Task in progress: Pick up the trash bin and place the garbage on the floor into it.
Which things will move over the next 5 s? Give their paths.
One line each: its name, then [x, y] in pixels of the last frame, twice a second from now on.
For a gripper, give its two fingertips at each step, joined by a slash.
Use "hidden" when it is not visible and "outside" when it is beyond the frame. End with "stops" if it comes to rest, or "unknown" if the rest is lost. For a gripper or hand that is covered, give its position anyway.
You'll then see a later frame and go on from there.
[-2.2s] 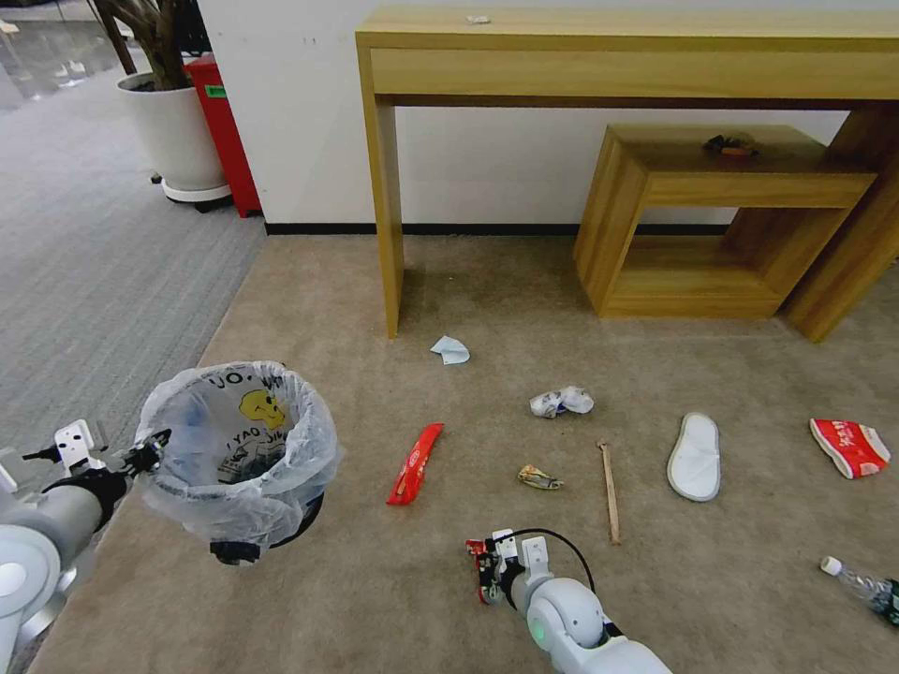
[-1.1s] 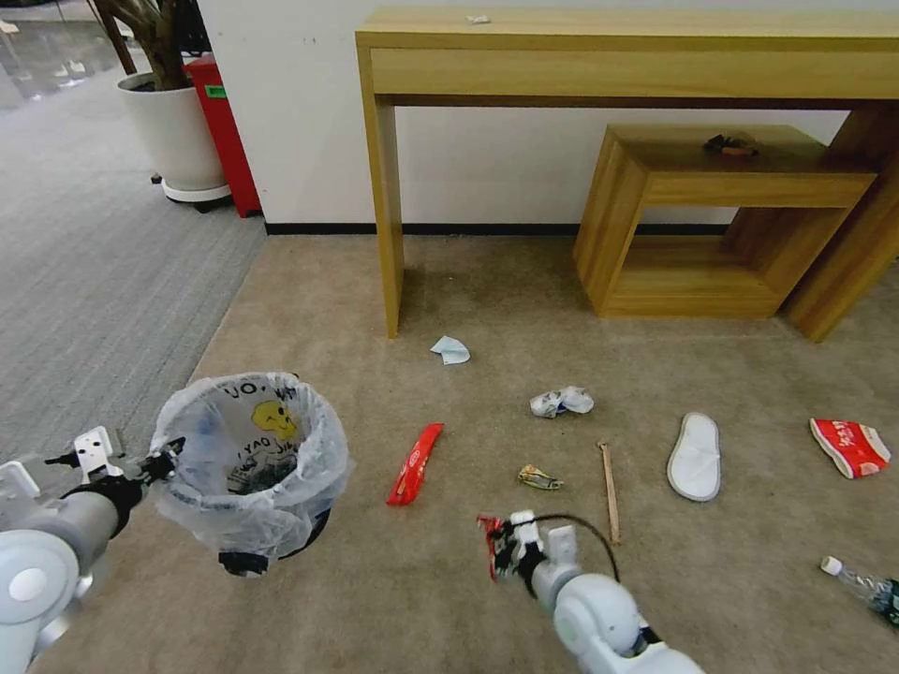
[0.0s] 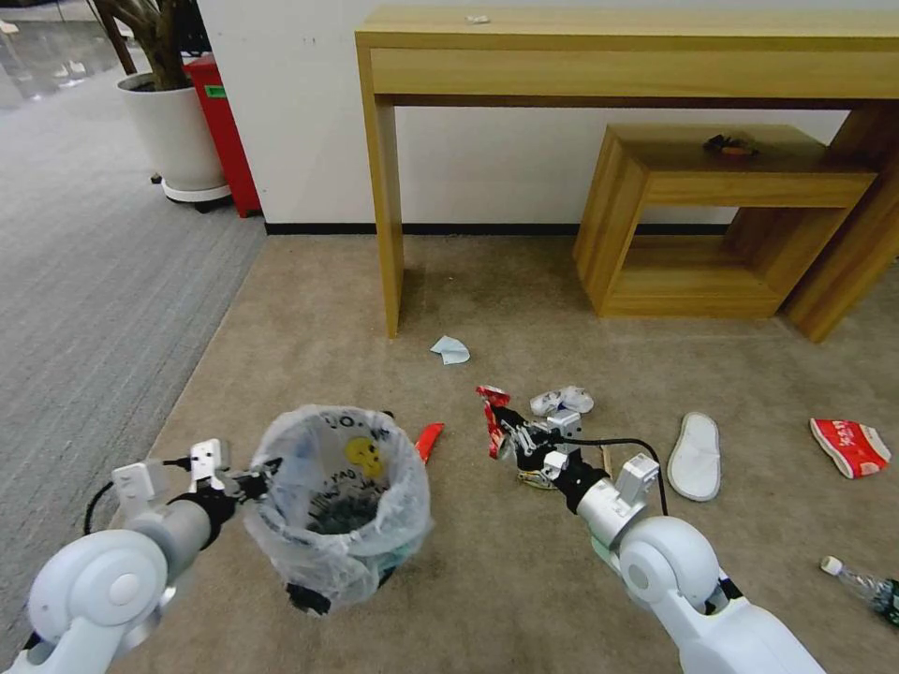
trash bin with plastic liner: [339, 507] [374, 532] [402, 539] [413, 518] [416, 510] [413, 511] [411, 512] [400, 510] [357, 490] [319, 467] [301, 460]
crumpled red snack wrapper: [494, 418] [475, 381] [440, 368] [421, 402] [412, 438] [411, 474] [409, 511] [399, 521] [359, 501] [324, 478] [308, 470]
robot's left gripper: [278, 463]/[280, 462] [320, 483]/[321, 482] [351, 486]/[353, 486] [370, 461]/[372, 461] [357, 456]/[359, 456] [355, 458]/[357, 458] [357, 459]/[358, 459] [347, 459]/[349, 459] [291, 449]/[293, 448] [253, 432]/[255, 431] [202, 420]/[204, 419]
robot's right gripper: [494, 408]/[494, 408] [475, 371]/[474, 371] [438, 358]/[438, 358] [416, 396]/[416, 396] [418, 414]/[418, 414] [429, 398]/[413, 424] [446, 385]/[416, 439] [465, 365]/[431, 414] [570, 335]/[520, 349] [644, 349]/[586, 350] [655, 367]/[596, 366]

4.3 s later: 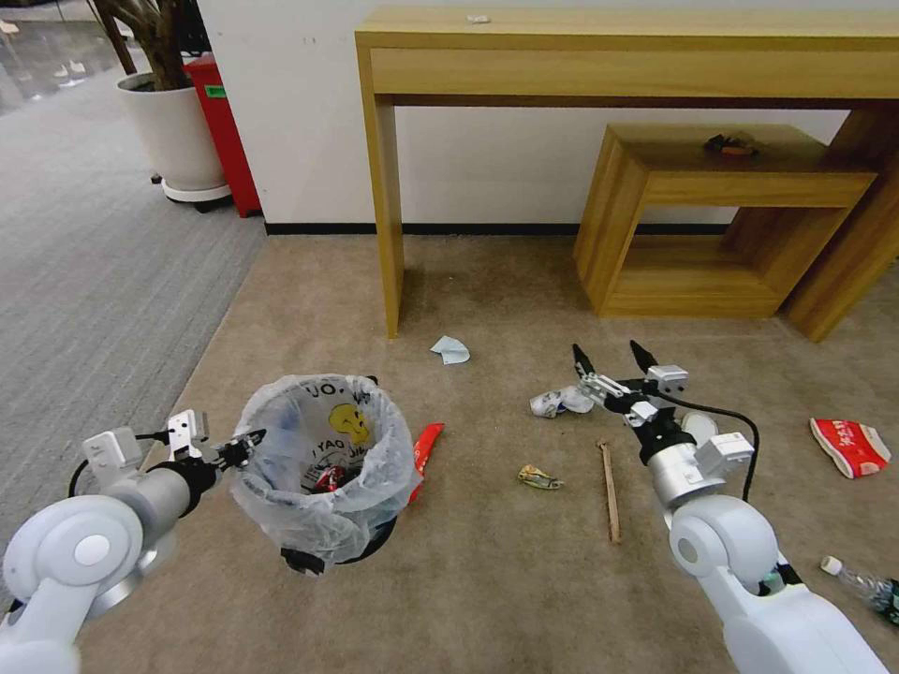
trash bin with plastic liner: [326, 470] [308, 463] [291, 455] [278, 449] [283, 447] stops
crumpled red snack wrapper: [330, 482] [315, 474] [299, 466] [288, 459] [294, 456] stops
long red wrapper: [414, 465] [414, 465] [414, 465] [414, 465] [414, 465] [414, 465] [415, 465] [419, 465] [424, 465] [426, 469] [428, 481]
robot's left gripper: [264, 435]/[266, 434] [214, 423]/[216, 423] [202, 422]/[203, 421] [208, 422]/[210, 421] [214, 421]/[216, 420] stops
robot's right gripper: [628, 343]/[571, 347] [660, 367]/[601, 364] [653, 367]/[595, 365] [650, 369]/[592, 367] [637, 370]/[581, 370] stops

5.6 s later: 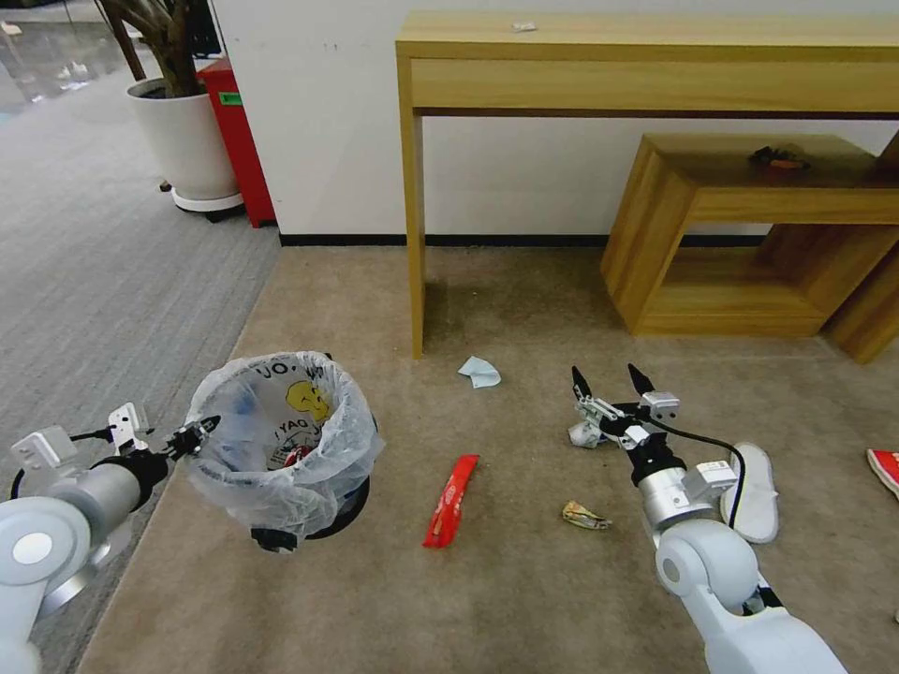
long red wrapper: [451, 501] [482, 515] [501, 532] [503, 553] [503, 564] stops
robot's right gripper: [631, 367]/[575, 370] [631, 367]/[575, 369] [632, 367]/[576, 369] [632, 368]/[576, 370] [630, 370]/[574, 371] [613, 401]/[558, 405] [553, 453]/[504, 455] [541, 487]/[492, 485] [543, 521]/[494, 517] [534, 531]/[486, 526] [522, 541]/[475, 539]

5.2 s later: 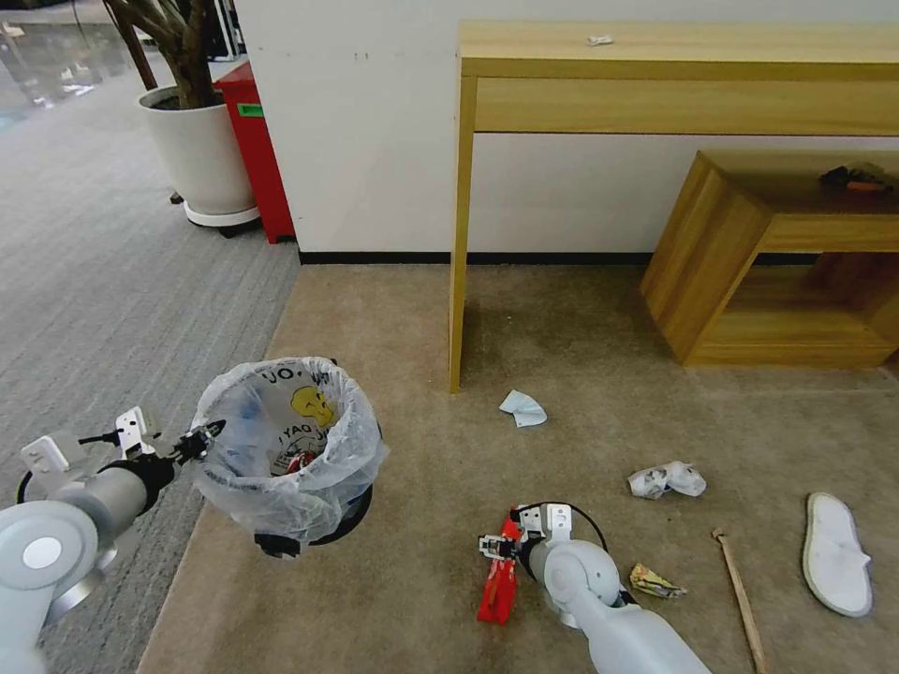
trash bin with plastic liner: [291, 455] [291, 455] [291, 455] [292, 456] [292, 456] [294, 458] [303, 466] [323, 482] [360, 501] [390, 507] [401, 504]
crumpled red snack wrapper: [301, 463] [301, 464] [302, 465] [303, 465] [302, 465] [305, 466] [311, 475] [328, 492] [362, 511] [392, 517] [405, 514]
long red wrapper: [503, 566] [503, 566] [503, 566] [501, 564] [501, 564] [517, 560] [528, 525] [523, 435] [509, 366] [483, 340] [452, 359]
robot's left gripper: [222, 426]/[224, 425] [223, 426]/[225, 426] [223, 426]/[225, 426] [224, 427]/[225, 426] [223, 427]/[225, 426] [226, 427]/[228, 426] [236, 433]/[237, 433] [261, 445]/[262, 444] [297, 454]/[299, 453] [338, 460]/[340, 460] [347, 457]/[348, 456]
robot's right gripper: [525, 543]/[478, 540] [523, 543]/[482, 540] [523, 546]/[482, 545] [518, 545]/[491, 544] [510, 543]/[501, 543] [513, 535]/[512, 535] [525, 502]/[524, 502] [521, 407]/[521, 407] [507, 351]/[507, 351] [485, 329]/[485, 330] [441, 352]/[441, 352]

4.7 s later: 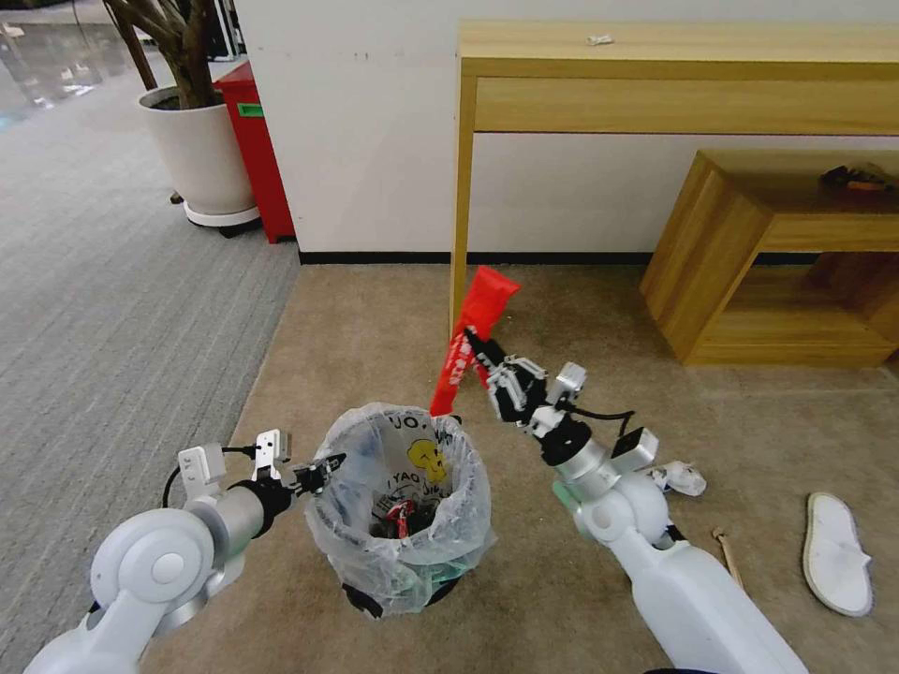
trash bin with plastic liner: [399, 507] [403, 503] [402, 503] [401, 503] [400, 503] [378, 490] [344, 480] [320, 472] [316, 467] stops
crumpled red snack wrapper: [402, 517] [407, 513] [405, 513] [403, 514] [404, 514] [382, 503] [348, 491] [323, 482] [319, 477] stops
long red wrapper: [471, 340] [440, 372] [420, 433] [400, 493] [398, 505] [373, 493] [339, 483] [314, 475] [310, 468] stops
robot's left gripper: [341, 459]/[343, 459] [346, 455]/[348, 455] [343, 454]/[344, 453] [342, 453]/[343, 453] [344, 454]/[345, 453] [317, 445]/[318, 445] [290, 440]/[292, 439] [251, 437]/[253, 436] stops
robot's right gripper: [470, 333]/[470, 333] [434, 364]/[434, 365] [428, 382]/[427, 384] [436, 373]/[416, 398] [453, 367]/[418, 412] [522, 320]/[478, 339] [617, 328]/[562, 331] [649, 355]/[593, 352] [646, 354]/[590, 352] [639, 353]/[585, 351] [635, 350]/[581, 348]

